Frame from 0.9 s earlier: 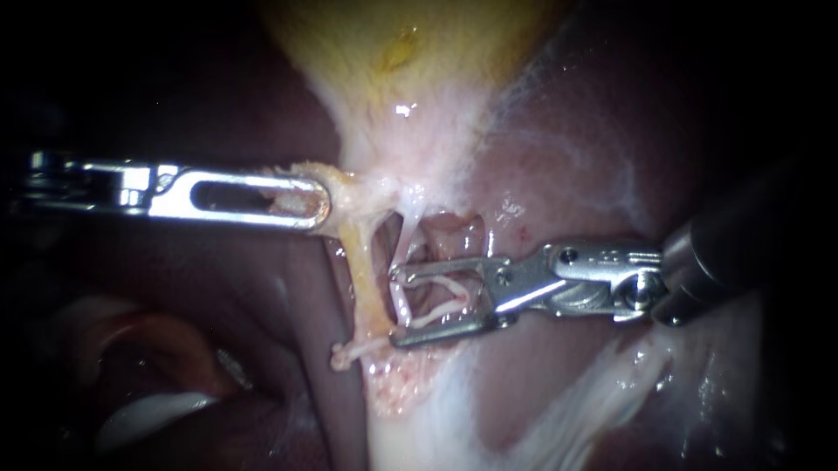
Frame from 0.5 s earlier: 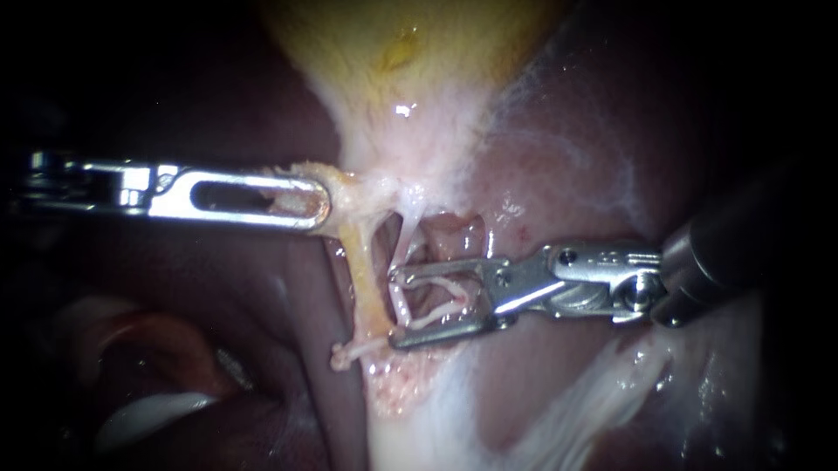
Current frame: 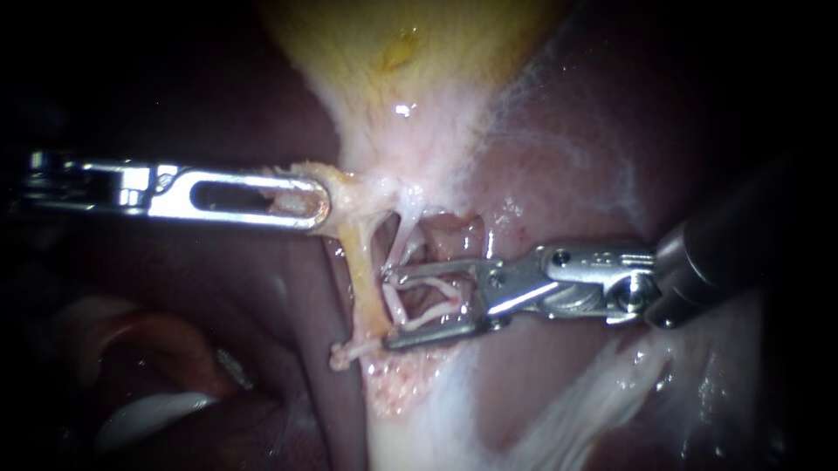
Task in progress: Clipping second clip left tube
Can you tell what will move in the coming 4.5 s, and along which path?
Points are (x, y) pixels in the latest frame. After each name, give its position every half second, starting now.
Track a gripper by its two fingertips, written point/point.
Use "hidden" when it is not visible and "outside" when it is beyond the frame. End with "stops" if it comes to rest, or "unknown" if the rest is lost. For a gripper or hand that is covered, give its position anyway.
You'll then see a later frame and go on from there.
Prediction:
white surgical clip: (429, 302) (426, 306) (440, 307) (461, 305) (457, 304) (435, 307) (408, 313) (380, 319) (369, 333) (362, 334)
thin pale pink tube: (395, 263) (393, 264) (402, 264) (418, 264) stops
right gripper: (382, 276)/(384, 344) (380, 281)/(381, 351) (392, 280)/(394, 352) (411, 278)/(415, 350) (406, 277)/(411, 350) (385, 281)/(390, 354) (360, 287)/(363, 360) (335, 293)/(337, 366) (324, 309)/(327, 380) (316, 329)/(319, 359)

